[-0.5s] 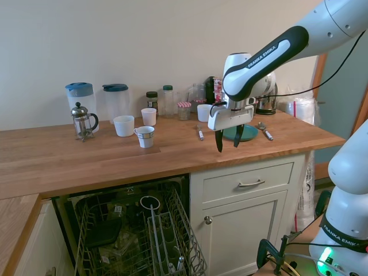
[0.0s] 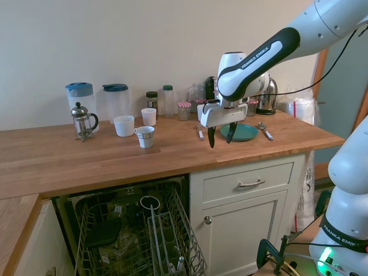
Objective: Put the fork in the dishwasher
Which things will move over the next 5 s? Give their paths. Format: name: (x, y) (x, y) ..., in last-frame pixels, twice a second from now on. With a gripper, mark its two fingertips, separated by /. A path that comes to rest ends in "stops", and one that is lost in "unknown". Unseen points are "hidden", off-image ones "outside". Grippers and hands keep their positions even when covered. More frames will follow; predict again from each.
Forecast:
fork with light-colored handle: (200, 133) (200, 133) (200, 133) (200, 133) (200, 133) (200, 133) (201, 130) (201, 128) (201, 125) (202, 127) (202, 141)
robot gripper: (212, 148)/(228, 143) (205, 143)/(221, 140) (198, 137)/(215, 136) (197, 138)/(213, 137) (196, 138)/(210, 137) (195, 138)/(208, 137) (197, 136)/(207, 135) (199, 134)/(205, 133) (202, 131)/(205, 130) (206, 130)/(209, 129) (208, 141)/(213, 140)

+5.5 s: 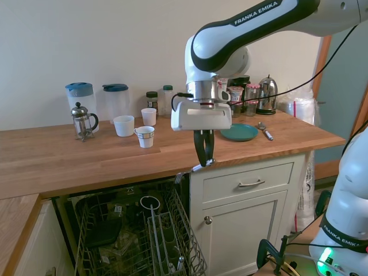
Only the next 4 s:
fork with light-colored handle: (195, 168) (187, 203) (184, 216) (182, 227) (180, 235) (178, 241) stops
robot gripper: (204, 167)/(209, 164) (193, 199)/(199, 195) (189, 212)/(194, 208) (185, 223)/(190, 219) (182, 230)/(187, 227) (180, 236)/(184, 232) (178, 238)/(184, 233) (172, 234)/(183, 225) (165, 231)/(181, 219)

